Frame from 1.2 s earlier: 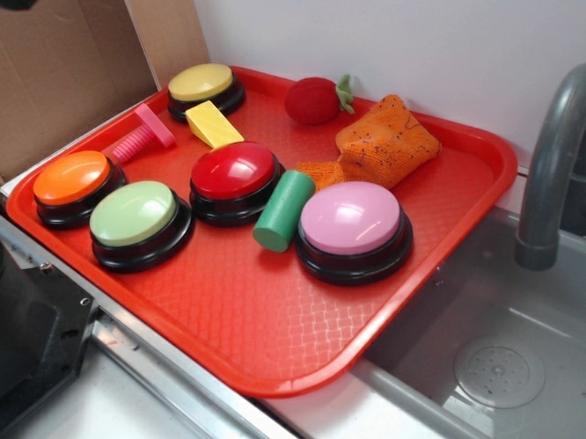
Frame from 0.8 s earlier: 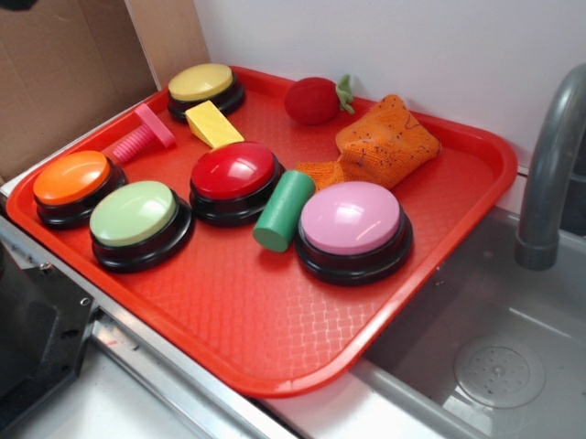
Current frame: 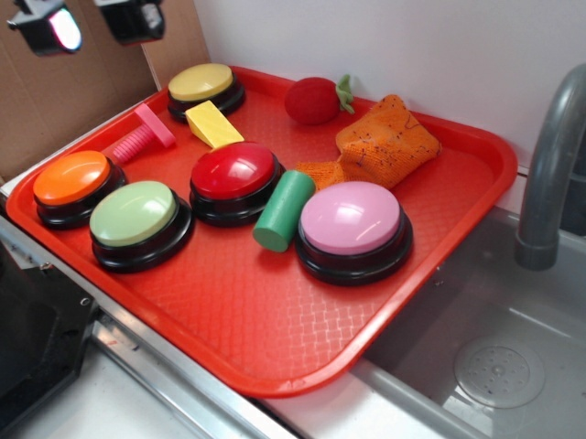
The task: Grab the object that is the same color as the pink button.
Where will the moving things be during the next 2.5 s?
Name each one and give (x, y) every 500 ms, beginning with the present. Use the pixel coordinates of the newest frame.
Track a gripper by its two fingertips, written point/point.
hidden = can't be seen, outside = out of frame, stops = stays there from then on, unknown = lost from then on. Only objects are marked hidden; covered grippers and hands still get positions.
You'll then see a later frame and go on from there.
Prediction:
pink plastic screw: (144, 134) (144, 134) (144, 134) (145, 132) (148, 118) (152, 105)
robot's right gripper: (77, 49)/(143, 37) (116, 91)/(180, 71) (120, 115)/(177, 91) (121, 133)/(174, 113) (142, 126)/(171, 114) (149, 98)/(176, 90)

